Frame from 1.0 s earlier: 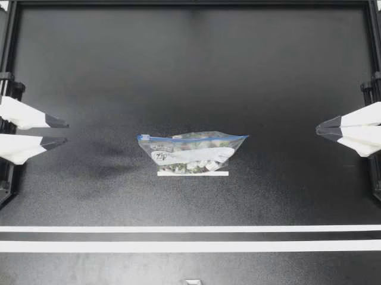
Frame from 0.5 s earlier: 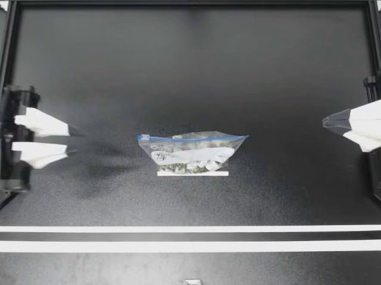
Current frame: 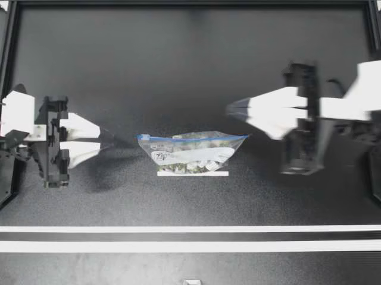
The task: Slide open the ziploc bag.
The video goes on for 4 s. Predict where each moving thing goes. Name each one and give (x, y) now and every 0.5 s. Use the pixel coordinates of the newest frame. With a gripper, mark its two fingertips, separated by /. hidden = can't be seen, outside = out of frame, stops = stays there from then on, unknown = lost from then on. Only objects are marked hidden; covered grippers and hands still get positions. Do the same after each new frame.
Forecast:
robot's left gripper: (107, 127)/(108, 144) (127, 123)/(130, 149) (145, 127)/(147, 145) (147, 137)/(147, 137) stops
robot's right gripper: (238, 107)/(238, 107) (167, 133)/(169, 99) (157, 143)/(158, 109) (155, 149)/(156, 117) (154, 151)/(154, 134) (163, 143)/(163, 141) (193, 133)/(192, 131) (231, 133)/(231, 131) (255, 130)/(255, 128)

